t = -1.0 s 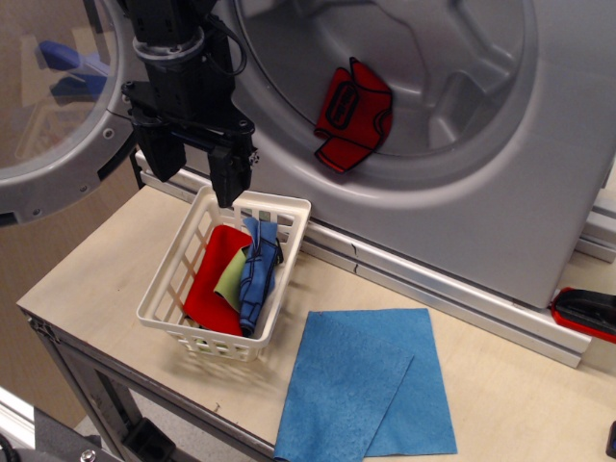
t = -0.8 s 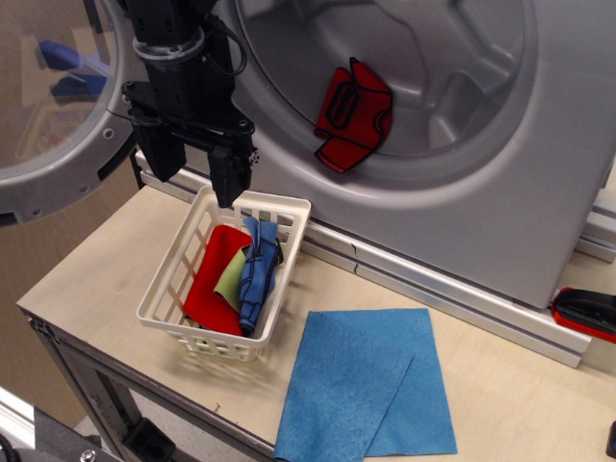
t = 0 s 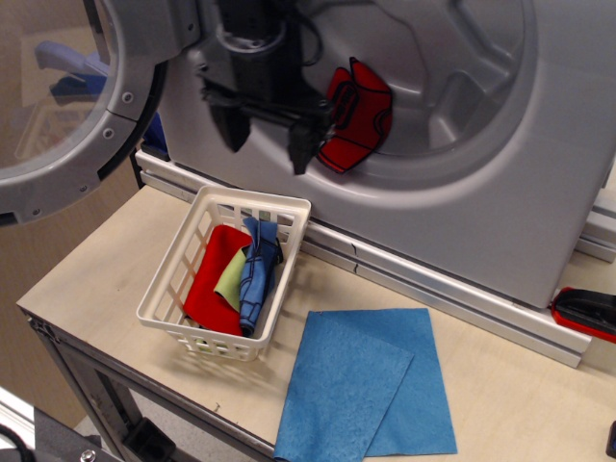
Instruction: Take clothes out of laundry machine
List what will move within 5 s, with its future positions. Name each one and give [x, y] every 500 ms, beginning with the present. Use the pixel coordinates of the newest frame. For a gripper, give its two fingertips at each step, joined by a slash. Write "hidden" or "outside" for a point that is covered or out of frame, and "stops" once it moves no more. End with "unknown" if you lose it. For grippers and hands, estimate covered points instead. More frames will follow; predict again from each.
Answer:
red cloth with black trim and logo: [353, 116] [353, 116] [353, 116] [361, 120] [371, 124] [346, 156] [322, 188] [272, 221] [228, 253] [231, 257] [229, 272]
black robot gripper: [235, 151]/[299, 173] [270, 116]/[332, 140] [295, 104]/[359, 125] [321, 118]/[385, 136] [340, 118]/[367, 129] [312, 148]/[333, 156] [284, 177]/[298, 183] [240, 205]/[256, 211] [193, 241]/[212, 245] [190, 242]/[217, 249] [173, 245]/[245, 253]

